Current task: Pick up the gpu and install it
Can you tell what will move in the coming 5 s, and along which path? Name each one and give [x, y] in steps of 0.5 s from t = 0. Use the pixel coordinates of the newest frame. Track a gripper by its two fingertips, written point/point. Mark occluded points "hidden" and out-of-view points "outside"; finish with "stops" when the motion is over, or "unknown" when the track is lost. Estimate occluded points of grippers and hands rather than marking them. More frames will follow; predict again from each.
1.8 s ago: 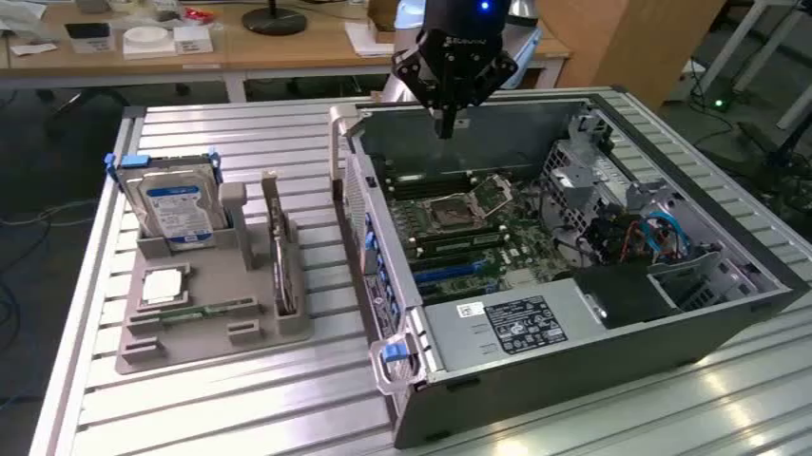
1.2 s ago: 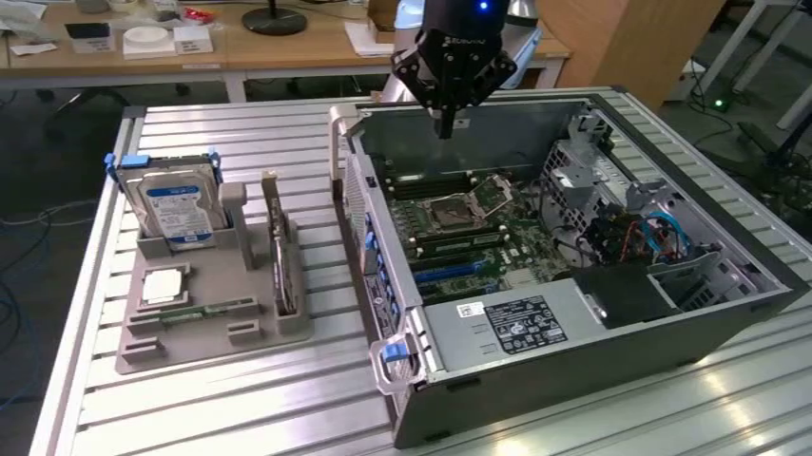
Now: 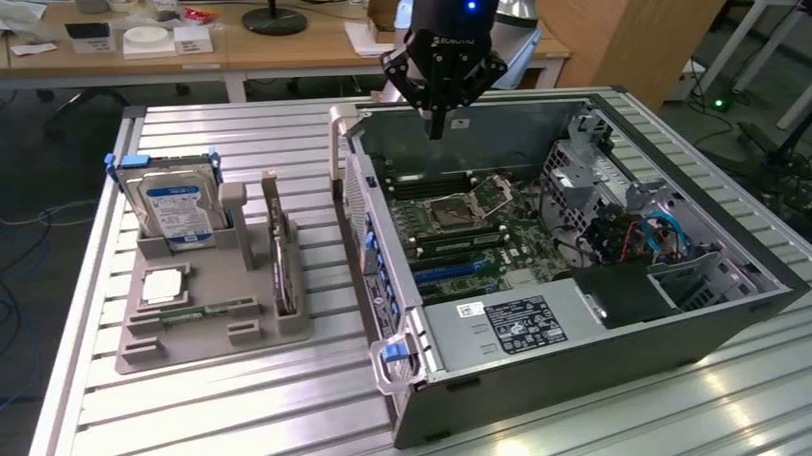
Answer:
gripper: [431, 135]/[431, 135] [425, 136]/[425, 136] [419, 137]/[419, 137] [414, 137]/[413, 137] [409, 138]/[409, 138] [404, 138]/[404, 138] [399, 138]/[399, 138] [392, 139]/[392, 139] [386, 140]/[386, 140] [379, 140]/[379, 140] [373, 141]/[372, 141]

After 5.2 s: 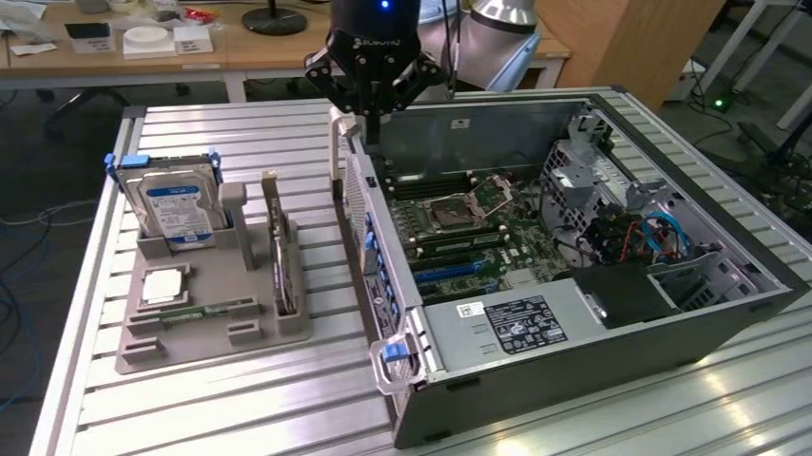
gripper: [370, 141]/[370, 141] [363, 142]/[363, 142] [356, 143]/[356, 143] [349, 143]/[349, 143] [342, 144]/[342, 144] [333, 145]/[333, 145] [322, 146]/[322, 146] [311, 147]/[311, 147] [301, 148]/[301, 148] [290, 149]/[290, 149] [279, 150]/[279, 150]

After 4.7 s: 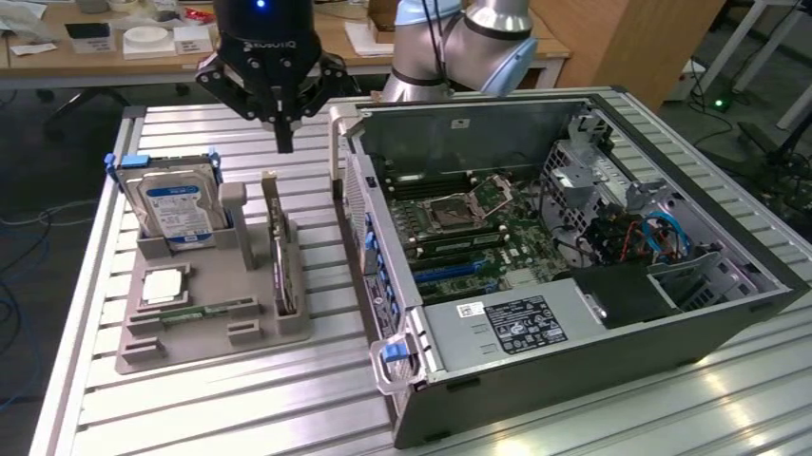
gripper: [286, 149]/[285, 149] [275, 150]/[275, 150] [264, 151]/[264, 151] [253, 153]/[253, 153] [248, 153]/[248, 153] [248, 153]/[248, 153] [248, 153]/[248, 153] [253, 153]/[243, 154] [262, 152]/[233, 154] [271, 150]/[224, 153] [277, 150]/[214, 155]

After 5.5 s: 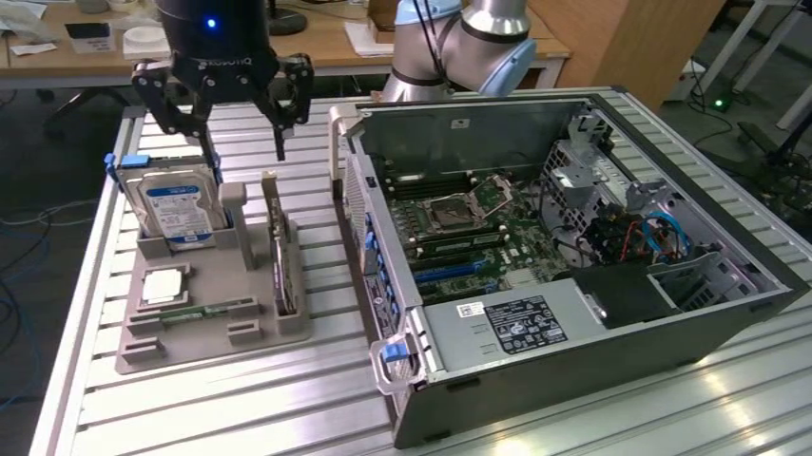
gripper: [277, 157]/[215, 163] [279, 168]/[216, 174] [280, 174]/[219, 181] [282, 181]/[221, 188] [283, 187]/[223, 194] [284, 193]/[225, 200] [284, 199]/[227, 207] [286, 204]/[228, 211] [286, 210]/[230, 217] [287, 215]/[231, 222] [289, 218]/[233, 226]

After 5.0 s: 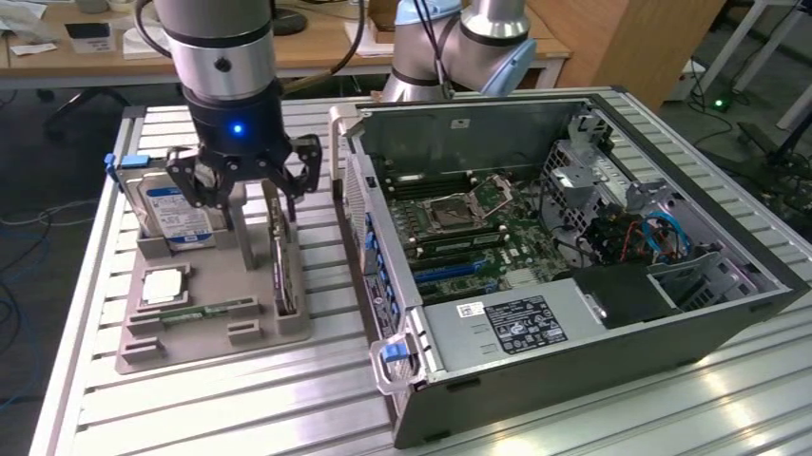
gripper: [289, 218]/[233, 226] [291, 222]/[236, 230] [294, 226]/[240, 233] [296, 230]/[242, 237] [298, 235]/[245, 243] [299, 241]/[246, 249] [300, 246]/[248, 254] [302, 251]/[250, 259] [302, 256]/[252, 264] stops

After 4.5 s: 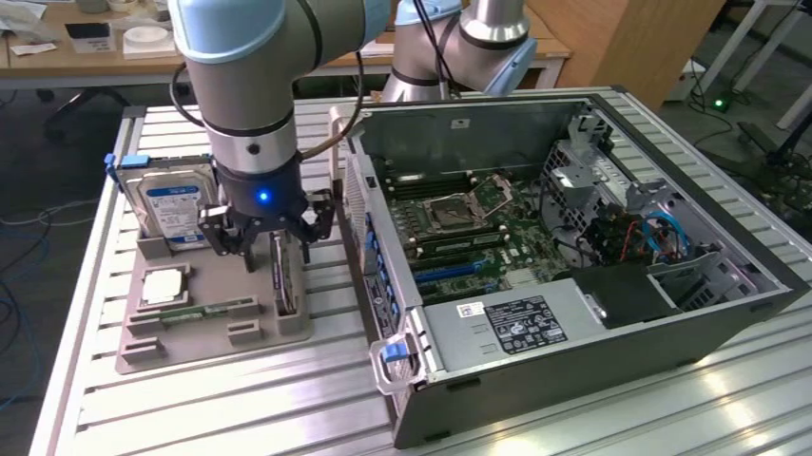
gripper: [303, 260]/[253, 268] [303, 260]/[253, 268] [304, 262]/[254, 270] [303, 262]/[254, 270] [303, 263]/[254, 271] [304, 265]/[255, 273] [303, 265]/[255, 273] [298, 268]/[262, 274] [292, 269]/[268, 273] stops

